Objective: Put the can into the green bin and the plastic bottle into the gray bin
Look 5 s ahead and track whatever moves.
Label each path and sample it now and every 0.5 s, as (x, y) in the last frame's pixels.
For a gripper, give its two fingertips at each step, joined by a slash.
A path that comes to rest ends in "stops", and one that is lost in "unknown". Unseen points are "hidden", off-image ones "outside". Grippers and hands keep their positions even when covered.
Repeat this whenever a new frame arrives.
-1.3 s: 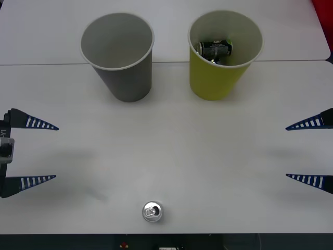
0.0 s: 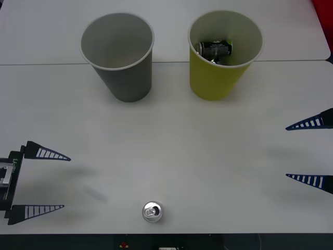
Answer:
black soda can with silver top: (152, 211) (152, 211) (152, 211) (152, 211) (152, 211) (152, 211) (152, 210) (149, 204) (145, 198) (145, 182) (151, 164)
robot's left gripper: (62, 205)/(68, 162) (78, 215)/(86, 172) (91, 226)/(100, 183) (114, 230)/(123, 189) (143, 230)/(150, 191) (163, 229)/(168, 191) (163, 221)/(166, 197) (162, 210)/(162, 207) (156, 205)/(156, 202) (150, 190)/(150, 187) (151, 170)/(152, 168)

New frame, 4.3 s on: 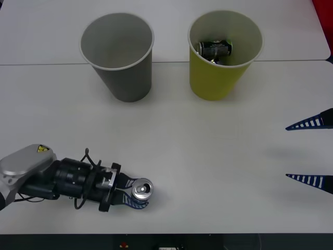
black soda can with silver top: (142, 191) (148, 172) (154, 153) (160, 140) (162, 103) (184, 44) (208, 27) (231, 15) (229, 38) (226, 61) (227, 62)
robot's left gripper: (151, 198)/(151, 195) (150, 180)/(151, 178) (156, 160)/(156, 158) (164, 147)/(163, 145) (164, 111)/(163, 109) (183, 53)/(182, 50) (215, 29)/(214, 27) (224, 22)/(223, 20) (232, 30)/(218, 13) (231, 44)/(213, 13) (194, 75)/(185, 35)

